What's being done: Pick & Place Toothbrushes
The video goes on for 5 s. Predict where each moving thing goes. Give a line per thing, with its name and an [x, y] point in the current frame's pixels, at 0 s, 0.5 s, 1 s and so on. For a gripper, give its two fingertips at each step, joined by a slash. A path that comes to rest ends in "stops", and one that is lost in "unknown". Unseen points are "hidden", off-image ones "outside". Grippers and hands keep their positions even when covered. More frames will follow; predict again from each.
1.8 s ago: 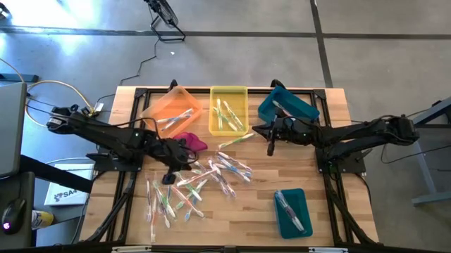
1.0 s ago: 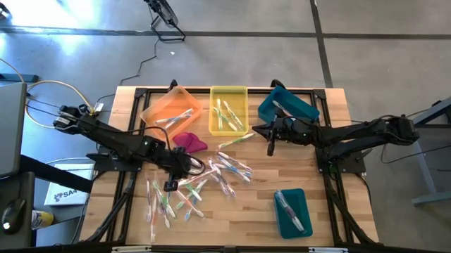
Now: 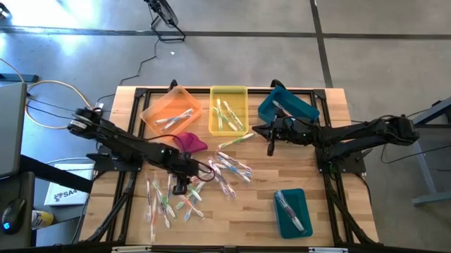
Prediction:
pink wrapped toothbrush: [197, 177] [196, 177] [196, 178] [198, 174] [201, 169] [204, 163] [212, 149] [224, 135] [227, 127] stops
robot's left gripper: [192, 177]/[191, 182] [193, 179]/[193, 185] [193, 179]/[193, 185] [193, 182]/[193, 183] [192, 183]/[192, 183] [193, 167]/[193, 168] [207, 147]/[207, 147] [224, 133]/[224, 133] [228, 129]/[228, 129] stops
robot's right gripper: [252, 128]/[252, 128] [252, 128]/[252, 128] [252, 128]/[252, 128] [252, 128]/[252, 128] [252, 129]/[252, 129] [252, 129]/[252, 129] [251, 132]/[251, 132] [251, 130]/[251, 129] [251, 129]/[253, 123] [237, 133]/[239, 124] [232, 131]/[233, 124]

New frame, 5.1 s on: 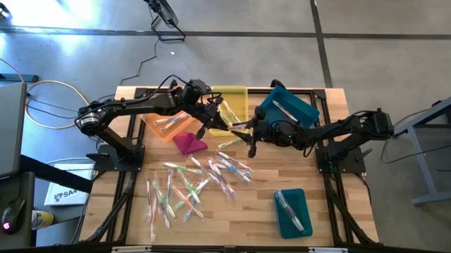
pink wrapped toothbrush: [228, 127] [229, 126] [229, 126] [232, 124] [239, 121] [250, 115] [275, 109] [288, 115] [288, 117] [286, 118] [283, 119]
robot's left gripper: [228, 129]/[228, 129] [228, 129]/[228, 129] [230, 125]/[228, 130] [230, 125]/[227, 131] [222, 118]/[220, 125] [212, 123]/[210, 130] [208, 125]/[206, 132] stops
robot's right gripper: [232, 130]/[233, 125] [232, 128]/[232, 127] [232, 128]/[232, 127] [232, 129]/[232, 128] [233, 127]/[233, 126] [251, 110]/[252, 109] [278, 102]/[278, 102] [288, 106]/[289, 106] [287, 110]/[288, 110] [282, 109]/[288, 106] [274, 103]/[275, 103]

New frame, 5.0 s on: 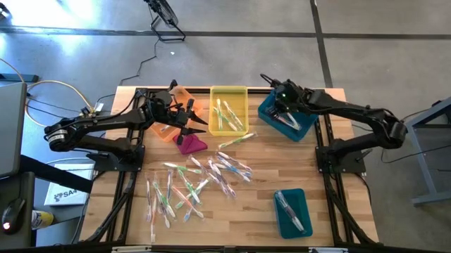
robot's right gripper: [274, 103]/[275, 103] [256, 119]/[256, 119] [246, 133]/[246, 133] [246, 136]/[246, 136] [240, 145]/[240, 145] [233, 155]/[233, 155] [232, 160]/[232, 160] [235, 162]/[237, 155] [234, 162]/[236, 156] stops

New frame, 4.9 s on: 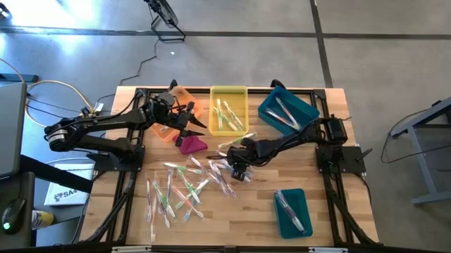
purple wrapped toothbrush: [235, 161] [235, 162] [237, 158] [241, 154] [249, 147] [257, 153] [264, 167] [272, 182] [276, 194] [284, 206] [286, 209]
robot's right gripper: [235, 164]/[237, 158] [235, 162]/[236, 161] [237, 160]/[237, 160] [238, 156]/[238, 156] [249, 146]/[249, 145] [262, 155]/[262, 155] [268, 171]/[268, 171] [276, 184]/[276, 184] [279, 198]/[279, 198] [289, 212]/[289, 212] [289, 213]/[289, 213]

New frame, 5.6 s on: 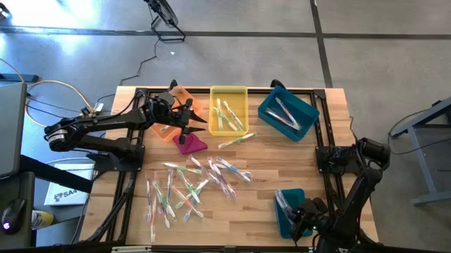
robot's right gripper: [288, 214]/[292, 210] [285, 206]/[287, 202] [273, 191]/[275, 187] [260, 180]/[261, 176] [248, 172]/[248, 168] [243, 167]/[243, 163] [242, 169]/[243, 165] [240, 173]/[240, 170] [239, 175]/[240, 172] stops

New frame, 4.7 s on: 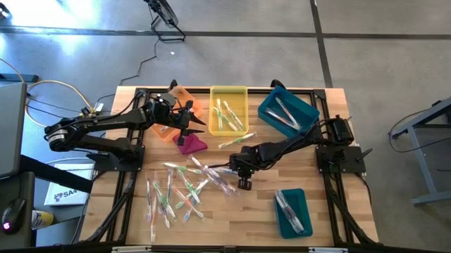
blue wrapped toothbrush: [232, 170] [232, 169] [235, 166] [236, 162] [235, 159] stops
robot's right gripper: [239, 174]/[239, 173] [238, 173]/[238, 173] [239, 166]/[239, 166] [241, 164]/[241, 164] [240, 157]/[240, 157] [243, 159]/[243, 159] [243, 156]/[243, 155] [242, 163]/[244, 153] [243, 163]/[245, 154] [244, 160]/[245, 157] [245, 161]/[245, 160]

